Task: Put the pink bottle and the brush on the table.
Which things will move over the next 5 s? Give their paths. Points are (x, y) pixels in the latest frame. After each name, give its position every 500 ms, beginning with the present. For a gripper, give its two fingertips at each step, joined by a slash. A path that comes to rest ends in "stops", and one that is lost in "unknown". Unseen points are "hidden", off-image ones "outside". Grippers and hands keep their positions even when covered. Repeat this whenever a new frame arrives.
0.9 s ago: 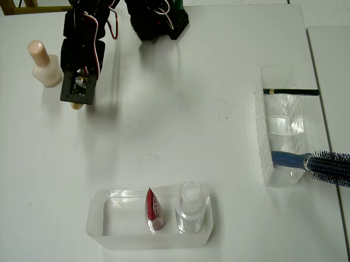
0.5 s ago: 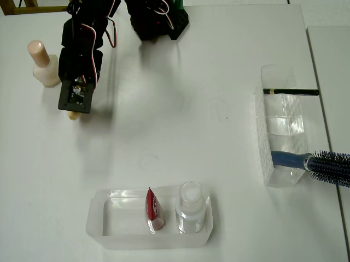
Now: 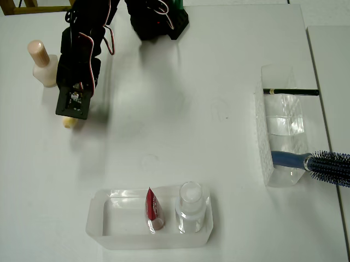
black and gold makeup brush: (75, 90) (73, 96) (72, 100) stops
gripper: (71, 109)/(75, 109) (70, 110)/(74, 111) (66, 112)/(81, 114) (68, 108)/(99, 114) (60, 105)/(100, 113) (60, 97)/(99, 108) (76, 112)/(97, 123) (107, 124)/(111, 127) (143, 109)/(143, 109) (153, 100)/(153, 100) (156, 98)/(156, 98)

